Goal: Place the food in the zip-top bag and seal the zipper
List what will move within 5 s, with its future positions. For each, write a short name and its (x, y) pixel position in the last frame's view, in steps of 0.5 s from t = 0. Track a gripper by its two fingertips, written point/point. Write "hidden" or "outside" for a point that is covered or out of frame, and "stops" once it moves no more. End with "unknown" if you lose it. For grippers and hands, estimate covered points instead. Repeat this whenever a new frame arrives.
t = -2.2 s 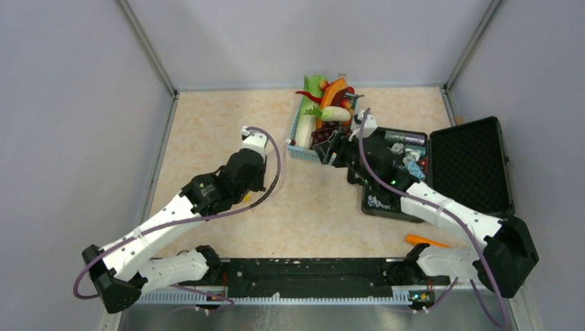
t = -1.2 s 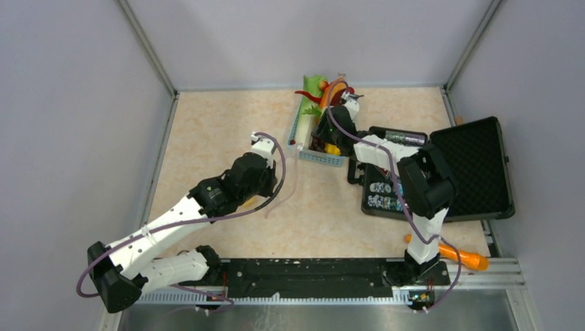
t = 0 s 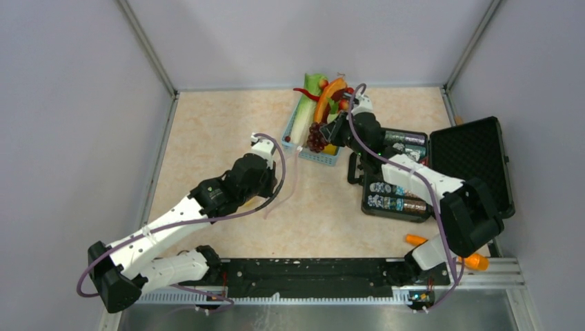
clear zip-top bag: (267, 183) (267, 183) (268, 182) (270, 179) (270, 179) (269, 182) (267, 186) (264, 188) stops
dark red grape bunch: (316, 138) (315, 139) (319, 143) (312, 146) (299, 155) (290, 162) (285, 173) (283, 183) (281, 185) stops
yellow lemon: (248, 198) (248, 198) (248, 198) (251, 196) (256, 200) (259, 206) (253, 208) (245, 207) (244, 204) stops
robot's left gripper: (276, 181)/(276, 181) (276, 181)/(276, 181) (276, 180)/(276, 180) (282, 174)/(282, 174) (288, 172)/(288, 172) (281, 164)/(281, 164) (275, 164)/(275, 164) (277, 173)/(277, 173) (277, 171)/(277, 171) (272, 169)/(272, 169) (271, 169)/(271, 169)
robot's right gripper: (322, 128)/(324, 129) (320, 131)/(321, 131) (324, 123)/(325, 123) (317, 128)/(317, 128) (295, 141)/(295, 141) (292, 152)/(293, 152) (288, 168)/(289, 167) (281, 162)/(282, 162) (276, 174)/(279, 172) (282, 169)/(294, 161) (294, 188)/(303, 186)

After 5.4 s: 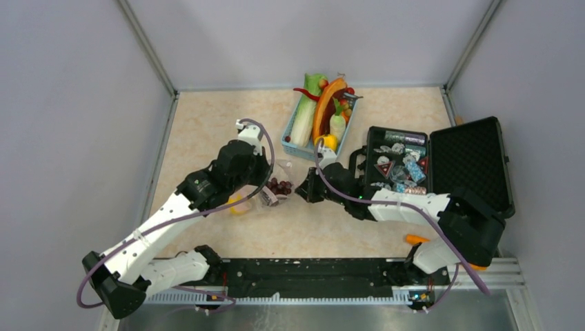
clear zip-top bag: (261, 188) (270, 182) (273, 172) (260, 157) (249, 173) (246, 181) stops
dark red grape bunch: (278, 187) (277, 182) (277, 178) (261, 175) (243, 185) (238, 192) stops
yellow lemon: (238, 205) (255, 198) (268, 194) (264, 193) (238, 203) (226, 208) (224, 208) stops
robot's left gripper: (270, 169)/(271, 169) (260, 169)/(260, 169) (265, 154)/(265, 154) (235, 138)/(235, 138) (232, 141)/(232, 141) (251, 164)/(251, 164) (256, 160)/(256, 160) (257, 165)/(257, 165) stops
robot's right gripper: (296, 190)/(296, 190) (292, 162)/(292, 162) (288, 155)/(288, 155) (279, 130)/(280, 130) (270, 140)/(270, 140) (287, 163)/(297, 160) (324, 125)/(339, 125) (329, 121)/(346, 122) (329, 126)/(345, 126) (335, 124)/(341, 124) (341, 112)/(347, 112)

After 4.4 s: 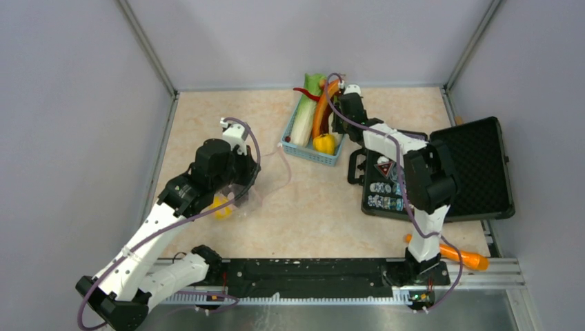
dark red grape bunch: (238, 194) (238, 194) (239, 194) (239, 194) (239, 195) (244, 194) (253, 193) (259, 191) stops
white radish with green leaves: (336, 122) (340, 113) (316, 121) (280, 153) (256, 190) (257, 192) (265, 195) (269, 198) stops
yellow lemon: (221, 208) (221, 208) (222, 208) (223, 208) (225, 209) (235, 214) stops
robot's left gripper: (259, 167)/(259, 167) (260, 169)/(260, 169) (261, 169)/(261, 169) (262, 166)/(262, 166) (258, 163)/(258, 163) (224, 152)/(224, 152) (247, 158)/(247, 158) (256, 163)/(256, 163) stops
robot's right gripper: (334, 125)/(341, 124) (342, 113)/(348, 113) (320, 122)/(325, 122) (282, 156)/(287, 154) (273, 170)/(284, 161) (304, 153)/(319, 148) (329, 140)/(346, 141) (313, 136)/(330, 136) (312, 141)/(329, 138) (310, 148)/(331, 142) (316, 150)/(329, 145)

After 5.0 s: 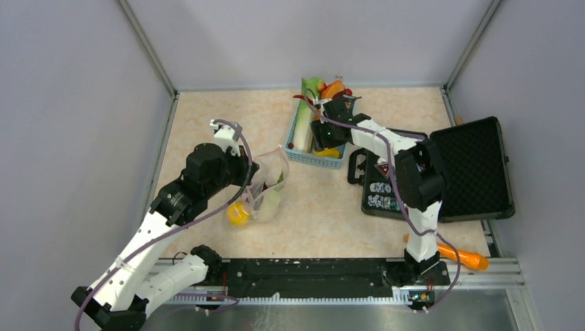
white radish with green leaves: (270, 199) (270, 199) (271, 200) (271, 201) (270, 203) (264, 204) (260, 203) (259, 205) (260, 209) stops
yellow bell pepper: (326, 149) (333, 180) (324, 168) (311, 169) (279, 176) (266, 181) (250, 189) (245, 194) stops
long red chili pepper: (311, 101) (310, 131) (309, 141) stops
light blue basket: (320, 131) (321, 160) (320, 164) stops
green and white cabbage: (306, 114) (305, 144) (303, 152) stops
orange and dark red meat slab: (328, 112) (327, 142) (325, 157) stops
cluster of small red fruits: (335, 93) (332, 117) (327, 124) stops
robot's left gripper: (258, 166)/(258, 166) (258, 166)/(258, 166) (261, 168)/(261, 168) (263, 168)/(263, 168) (264, 169)/(264, 169) (254, 162)/(254, 162) (239, 160)/(239, 160) (241, 162)/(241, 162) (250, 167)/(250, 167) stops
robot's right gripper: (317, 150)/(328, 146) (323, 179)/(333, 174) (320, 164)/(330, 160) (313, 160)/(320, 156) (276, 175)/(283, 169) (261, 183)/(270, 169) (269, 181)/(280, 166) (327, 148)/(345, 147) (326, 139)/(343, 140) (309, 136)/(320, 141) (295, 138)/(301, 149)

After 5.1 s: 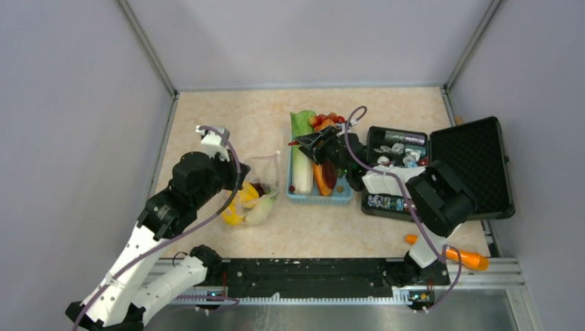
long red chili pepper: (309, 140) (307, 135) (307, 139) (311, 168) (317, 181) (317, 181) (316, 183) (322, 180) (319, 175) (312, 167) (304, 159)
robot's left gripper: (248, 167)/(248, 167) (249, 167)/(249, 167) (249, 168)/(249, 168) (251, 167)/(251, 167) (252, 167)/(252, 167) (254, 168)/(254, 168) (254, 168)/(254, 168) (254, 168)/(254, 168) (256, 168)/(256, 168) (259, 169)/(259, 169) (262, 172)/(262, 172)
robot's right gripper: (296, 138)/(300, 146) (294, 138)/(294, 140) (291, 160)/(292, 160) (312, 200)/(313, 199) (320, 198)/(331, 190) (314, 169)/(324, 168) (310, 180)/(318, 181) (319, 175)/(320, 175) (332, 178)/(333, 177) (337, 182)/(337, 180) (308, 156)/(309, 154)

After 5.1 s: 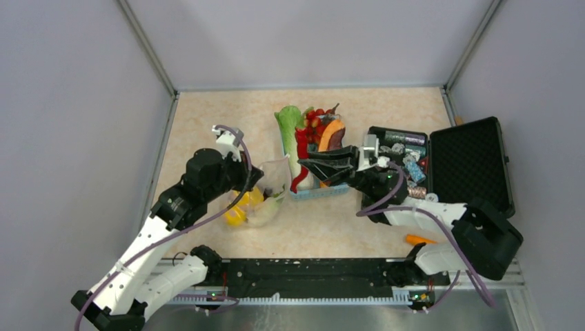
long red chili pepper: (303, 157) (281, 162) (268, 174) (265, 193) (263, 195) (262, 194) (261, 193) (261, 192) (261, 189) stops
robot's left gripper: (262, 172)/(262, 172) (261, 173)/(261, 173) (254, 169)/(254, 169) (251, 167)/(251, 167) (253, 167)/(253, 167) (253, 167)/(253, 167) (254, 167)/(254, 167) (255, 168)/(255, 168) (253, 170)/(253, 170) (251, 169)/(251, 169) (249, 167)/(249, 167)
robot's right gripper: (300, 155)/(300, 153) (271, 150)/(271, 148) (268, 181)/(271, 166) (266, 178)/(267, 163) (271, 205)/(270, 188) (259, 194)/(259, 193) (264, 189)/(264, 188) (266, 191)/(266, 190) (257, 188)/(257, 187) (250, 183)/(250, 177) (270, 192)/(269, 169)

